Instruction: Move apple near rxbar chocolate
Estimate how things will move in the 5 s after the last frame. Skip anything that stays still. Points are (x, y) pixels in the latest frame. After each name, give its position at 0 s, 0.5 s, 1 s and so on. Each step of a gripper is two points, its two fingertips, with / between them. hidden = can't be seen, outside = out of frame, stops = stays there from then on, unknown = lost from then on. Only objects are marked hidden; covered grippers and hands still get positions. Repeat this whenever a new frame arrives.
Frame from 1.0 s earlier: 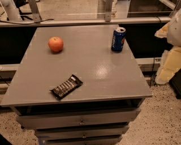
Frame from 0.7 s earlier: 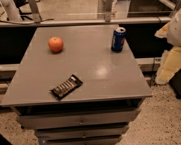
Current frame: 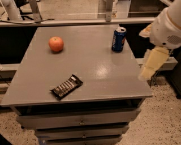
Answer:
robot gripper with yellow fingers: (141, 78)/(140, 34) (121, 70)/(124, 32) (100, 62)/(107, 30) (86, 57)/(96, 29) (86, 57)/(95, 28) (74, 54)/(84, 29) (64, 52)/(75, 30) (56, 51)/(68, 30) (50, 52)/(61, 31) (49, 50)/(58, 34) (49, 48)/(55, 37)

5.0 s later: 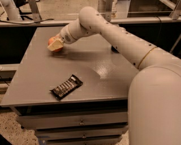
red apple: (55, 44) (57, 45) (66, 49) (76, 54) (85, 63) (87, 67) (87, 70) (87, 70) (86, 68) (86, 69) (87, 69)
robot gripper with yellow fingers: (49, 48)/(55, 37) (51, 49)/(56, 38) (60, 53)/(65, 41) (70, 59)/(75, 46) (78, 69)/(83, 55) (80, 74)/(84, 59) (81, 77)/(85, 61) (80, 77)/(84, 61) (79, 75)/(83, 59) (82, 82)/(88, 54) (92, 82)/(99, 50)

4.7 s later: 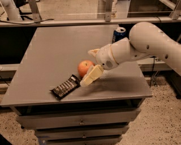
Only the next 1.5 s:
robot gripper with yellow fingers: (82, 84)/(89, 52) (97, 81)/(104, 49) (112, 78)/(119, 46) (122, 75)/(129, 44)

